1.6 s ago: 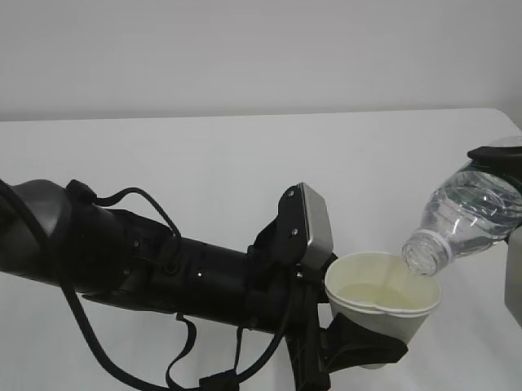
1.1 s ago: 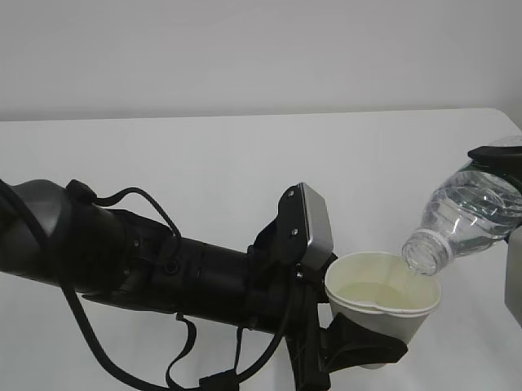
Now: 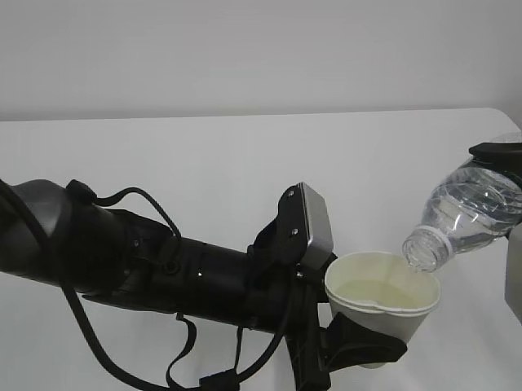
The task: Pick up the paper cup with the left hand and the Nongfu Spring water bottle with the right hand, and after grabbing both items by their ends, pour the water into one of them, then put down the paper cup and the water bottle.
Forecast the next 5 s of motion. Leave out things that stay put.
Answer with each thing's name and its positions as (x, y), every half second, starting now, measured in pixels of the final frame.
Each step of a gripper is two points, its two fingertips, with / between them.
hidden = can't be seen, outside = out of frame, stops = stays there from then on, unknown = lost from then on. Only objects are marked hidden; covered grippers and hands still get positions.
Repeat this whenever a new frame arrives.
white paper cup: (382, 307) (382, 307) (382, 307) (382, 307) (382, 307) (382, 307) (379, 300) (376, 291) (372, 279) (370, 271) (369, 264)
clear water bottle with green label: (486, 200) (486, 200) (486, 200) (487, 197) (487, 194) (488, 192) (484, 181) (486, 166) (491, 138) (499, 124) (510, 93)
robot's left gripper: (386, 306)/(400, 348) (386, 306)/(400, 348) (386, 306)/(400, 348) (386, 306)/(400, 348) (386, 306)/(400, 348) (386, 306)/(400, 348) (382, 300)/(398, 339) (380, 290)/(397, 327) (375, 278)/(395, 311) (372, 272)/(393, 303) (372, 266)/(393, 295)
robot's right gripper: (477, 193)/(478, 151) (477, 193)/(478, 151) (477, 193)/(478, 151) (477, 193)/(478, 151) (478, 193)/(478, 151) (480, 189)/(484, 146) (476, 187)/(487, 143) (467, 181)/(489, 136) (457, 167)/(491, 129) (455, 156)/(492, 127) (487, 110)/outside

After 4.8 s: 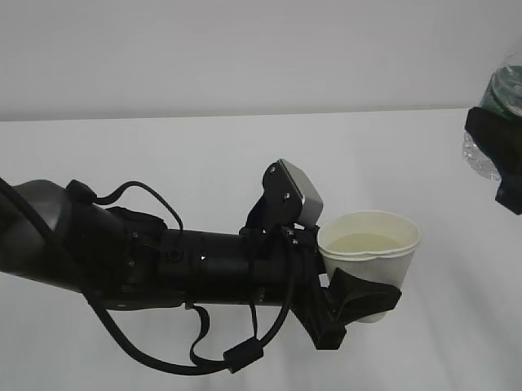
clear water bottle with green label: (510, 94) (509, 91) (498, 113) (480, 136) (462, 148) (444, 159) (433, 165) (429, 168) (427, 170) stops
robot's right gripper: (477, 118)/(518, 100) (488, 102)/outside (472, 113)/(508, 111) (447, 174)/(481, 172) (429, 175)/(462, 171) (413, 179)/(443, 176) (403, 187)/(431, 184) (402, 188)/(430, 185) (397, 190)/(431, 186) (395, 194)/(432, 189) (405, 196)/(444, 191)

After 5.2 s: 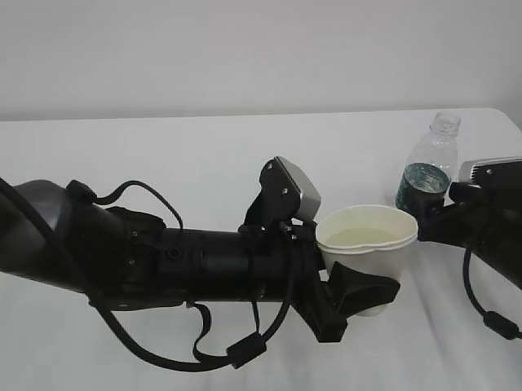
white paper cup: (366, 258) (359, 239) (343, 216) (310, 193) (271, 177) (227, 180) (172, 173) (130, 174) (109, 183) (106, 191) (103, 194)
robot's left gripper: (370, 260)/(392, 287) (359, 234)/(384, 256) (355, 225)/(379, 247) (303, 187)/(326, 201) (275, 177)/(298, 188) (233, 188)/(255, 199) (173, 180)/(198, 187) (131, 183)/(159, 185) (107, 186)/(136, 187) (108, 199)/(136, 200) (115, 201)/(143, 202)
robot's right gripper: (411, 197)/(452, 191) (430, 188)/(475, 182) (451, 187)/(499, 178) (452, 184)/(502, 171) (454, 186)/(504, 173) (454, 186)/(504, 174) (453, 187)/(503, 176) stops

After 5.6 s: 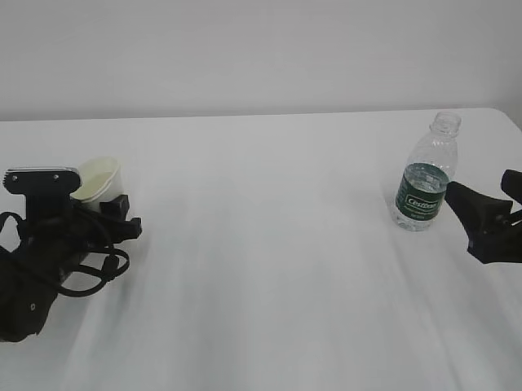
white paper cup: (99, 195) (100, 204) (104, 209) stops
robot's left gripper: (98, 203)/(126, 202) (99, 212)/(127, 212) (100, 216)/(132, 216) (95, 215)/(133, 213) (92, 213)/(132, 211) (86, 224)/(127, 224) (62, 229)/(106, 230) (53, 230)/(96, 232) (42, 213)/(83, 214) (25, 181)/(68, 180) outside/(41, 86)
robot's right gripper: (453, 193)/(502, 182) (453, 193)/(503, 182) (453, 193)/(503, 182) (453, 193)/(503, 182) (453, 194)/(503, 181) (453, 194)/(503, 181) (451, 192)/(500, 179) (422, 190)/(466, 173) (476, 175)/outside (490, 161)/outside (485, 107)/outside

